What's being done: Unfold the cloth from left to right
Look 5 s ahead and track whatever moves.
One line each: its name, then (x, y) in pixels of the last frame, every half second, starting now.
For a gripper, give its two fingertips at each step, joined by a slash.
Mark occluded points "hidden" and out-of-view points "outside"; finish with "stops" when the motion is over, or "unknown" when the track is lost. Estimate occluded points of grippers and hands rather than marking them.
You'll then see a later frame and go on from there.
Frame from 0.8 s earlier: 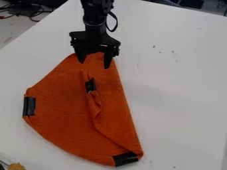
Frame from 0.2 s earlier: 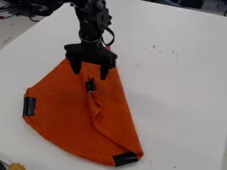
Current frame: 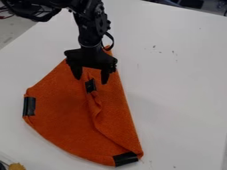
black robot gripper: (78, 79)/(104, 84) (79, 81)/(105, 85) (82, 87)/(107, 91) (86, 91)/(99, 92) (84, 91)/(98, 92) (82, 90)/(99, 92) (80, 89)/(101, 92) (77, 86)/(98, 88) (83, 87)/(94, 88) (87, 88)/(92, 88) (108, 76)/(112, 76)

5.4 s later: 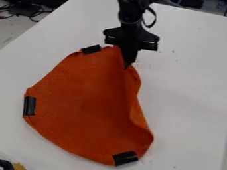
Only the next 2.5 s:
orange cloth: (91, 105) (103, 102) (106, 102) (110, 103) stops
black robot gripper: (128, 64)/(132, 64) (160, 68)/(166, 68) (167, 74)/(178, 73) (173, 79)/(190, 79) (174, 70)/(198, 74) (172, 50)/(198, 59)

